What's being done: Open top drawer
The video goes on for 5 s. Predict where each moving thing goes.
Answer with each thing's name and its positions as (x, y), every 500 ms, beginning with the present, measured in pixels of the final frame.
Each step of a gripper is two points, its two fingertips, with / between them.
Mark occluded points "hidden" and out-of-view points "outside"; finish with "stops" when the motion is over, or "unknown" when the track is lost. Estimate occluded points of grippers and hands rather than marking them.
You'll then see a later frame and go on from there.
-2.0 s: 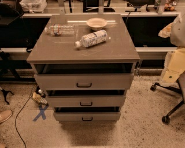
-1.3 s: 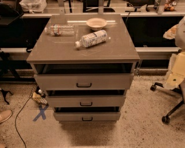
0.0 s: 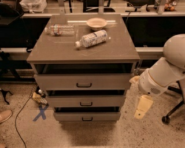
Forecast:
grey drawer with black handle: (84, 76) (84, 76) (84, 76) (84, 76) (84, 76) (84, 76) (84, 76) (84, 76) (84, 77) (84, 80) (84, 81)
robot gripper: (130, 81)/(136, 118) (124, 75)/(129, 112) (119, 69)/(121, 105) (115, 66)/(115, 101) (114, 67)/(115, 102) (110, 66)/(114, 99) (107, 66)/(111, 97) (109, 73)/(110, 93) (111, 77)/(112, 92) (113, 81)/(113, 92) (114, 82)/(114, 92)

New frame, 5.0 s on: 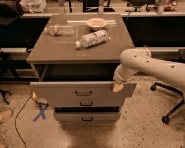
grey drawer with black handle: (84, 81) (84, 81) (84, 80) (84, 80) (84, 80) (84, 82) (83, 86) (83, 89) (83, 91) (82, 94) (82, 94)
robot gripper: (114, 82)/(114, 92) (114, 82)/(114, 92) (113, 80)/(114, 94) (113, 77)/(114, 98) (114, 74)/(115, 102) (117, 82)/(118, 102) (121, 92)/(121, 102) (122, 95)/(122, 106) (123, 98)/(123, 110) (124, 103)/(124, 115) (125, 103)/(125, 116)

